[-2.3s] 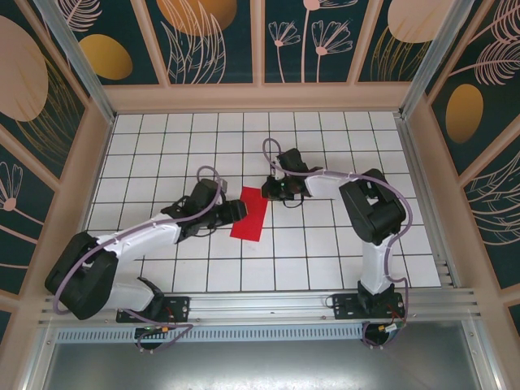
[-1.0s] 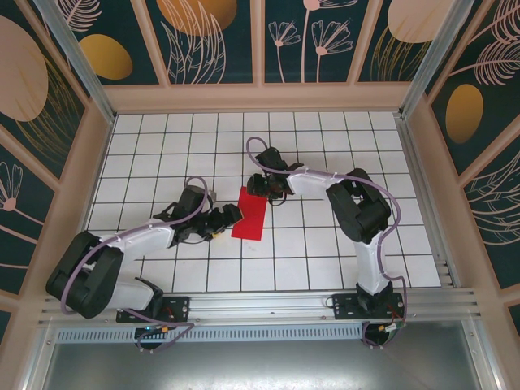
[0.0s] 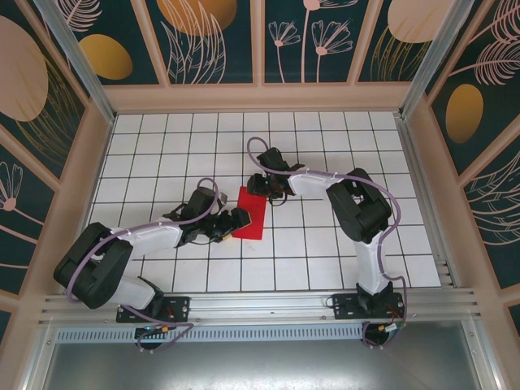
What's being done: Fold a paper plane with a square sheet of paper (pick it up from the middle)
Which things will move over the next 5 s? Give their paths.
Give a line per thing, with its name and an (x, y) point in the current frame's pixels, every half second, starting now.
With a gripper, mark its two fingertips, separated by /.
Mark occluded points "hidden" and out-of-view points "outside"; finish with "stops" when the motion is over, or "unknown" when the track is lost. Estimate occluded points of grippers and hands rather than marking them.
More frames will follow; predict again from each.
robot's left gripper: (235, 231)/(250, 222) (238, 230)/(249, 223) (239, 231)/(248, 225) (246, 225)/(252, 221) (250, 224)/(256, 219) (251, 221)/(254, 219) (251, 221)/(251, 220) (251, 221)/(251, 220) (251, 221)/(251, 221) (253, 217)/(253, 217) (256, 218)/(256, 217)
robot's right gripper: (251, 190)/(262, 192) (251, 190)/(260, 192) (254, 195)/(261, 197) (255, 204)/(259, 205) (254, 204)/(258, 205) (265, 204)/(273, 208) (258, 213)/(263, 215) (255, 215)/(259, 217) (254, 213)/(254, 213) (258, 213)/(259, 214) (261, 213)/(261, 213)

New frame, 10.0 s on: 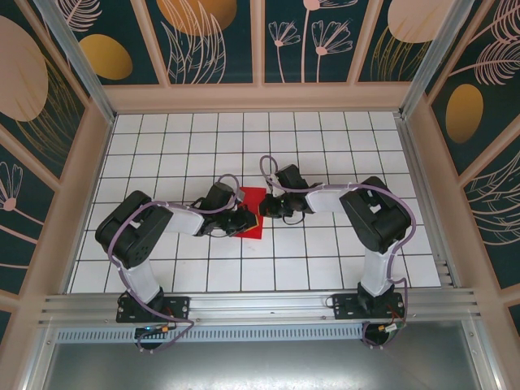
robot's left gripper: (257, 224)/(257, 224) (253, 213)/(254, 212) (250, 220)/(251, 219) stops
robot's right gripper: (260, 213)/(261, 213) (260, 213)/(261, 213) (260, 213)/(261, 213) (257, 213)/(258, 213) (251, 224)/(251, 224) (257, 233)/(258, 233) (253, 231)/(254, 231) (254, 233)/(255, 233) (265, 242)/(265, 242) (257, 232)/(257, 232) (259, 233)/(259, 233)

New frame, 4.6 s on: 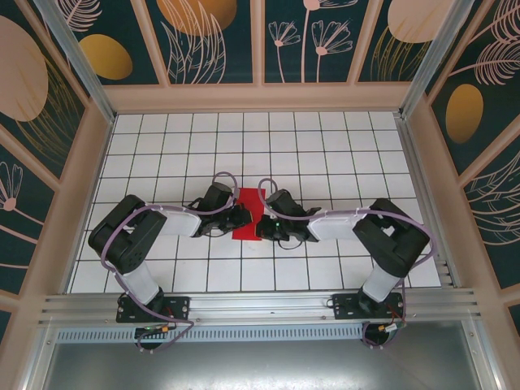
robot's left gripper: (250, 220)/(250, 220) (249, 220)/(249, 219) (254, 225)/(254, 224) (252, 227)/(252, 227) (234, 213)/(236, 213) (230, 198)/(231, 198) (242, 216)/(242, 216) (228, 208)/(229, 208) (224, 200)/(227, 199) (243, 216)/(243, 216) (244, 217)/(244, 217)
robot's right gripper: (258, 232)/(258, 232) (259, 233)/(259, 233) (258, 233)/(259, 233) (259, 233)/(259, 233) (259, 234)/(259, 234) (259, 234)/(259, 234) (259, 234)/(259, 234) (259, 234)/(259, 234) (257, 229)/(257, 229) (254, 229)/(255, 230) (249, 226)/(249, 226)

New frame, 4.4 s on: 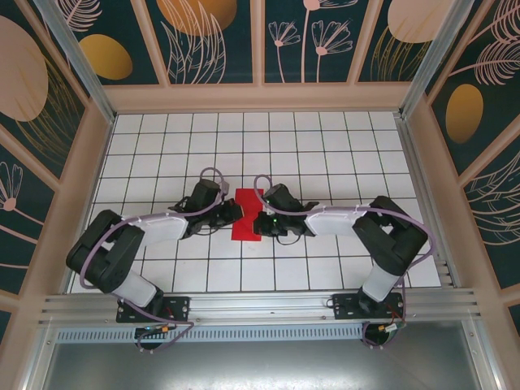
robot's left gripper: (242, 213)/(242, 213) (244, 217)/(244, 217) (242, 218)/(242, 218) (243, 217)/(243, 217) (235, 202)/(249, 194) (219, 211)/(239, 198) (226, 215)/(245, 202) (237, 217)/(249, 208) (241, 218)/(250, 212) (247, 216)/(252, 212) (250, 213)/(251, 213)
robot's right gripper: (255, 229)/(255, 229) (250, 226)/(250, 226) (252, 229)/(252, 229) (265, 239)/(265, 239) (265, 204)/(276, 207) (257, 208)/(264, 210) (257, 212)/(259, 212) (259, 212)/(259, 212) (261, 212)/(262, 212) (261, 210)/(263, 211) (264, 192)/(276, 196)

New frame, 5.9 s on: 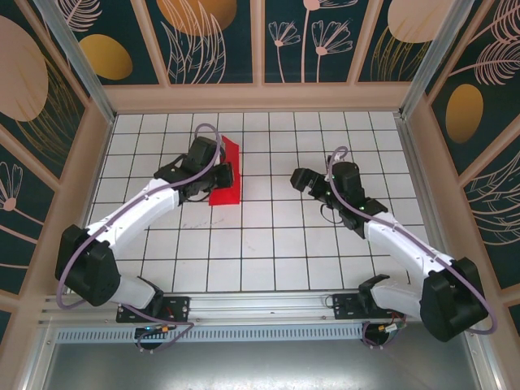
red folded paper: (226, 172) (189, 181) (206, 187) (224, 191) (230, 191) (230, 191) (233, 193) (242, 202) (249, 209) stops
robot's left gripper: (228, 176)/(229, 176) (197, 185)/(197, 185) (213, 192)/(214, 192) (229, 191)/(244, 193) (226, 169)/(251, 161) (176, 192)/(199, 176) (171, 196)/(193, 178) (180, 195)/(201, 178) (206, 192)/(221, 180) (239, 201)/(247, 196) (235, 204)/(245, 199)
robot's right gripper: (295, 175)/(317, 184) (308, 175)/(330, 187) (314, 176)/(335, 190) (318, 175)/(338, 189) (302, 181)/(318, 191) (228, 189)/(240, 191) (215, 188)/(226, 190) (228, 205)/(240, 203) (244, 196)/(261, 199) (267, 206)/(280, 213) (262, 214)/(275, 219)

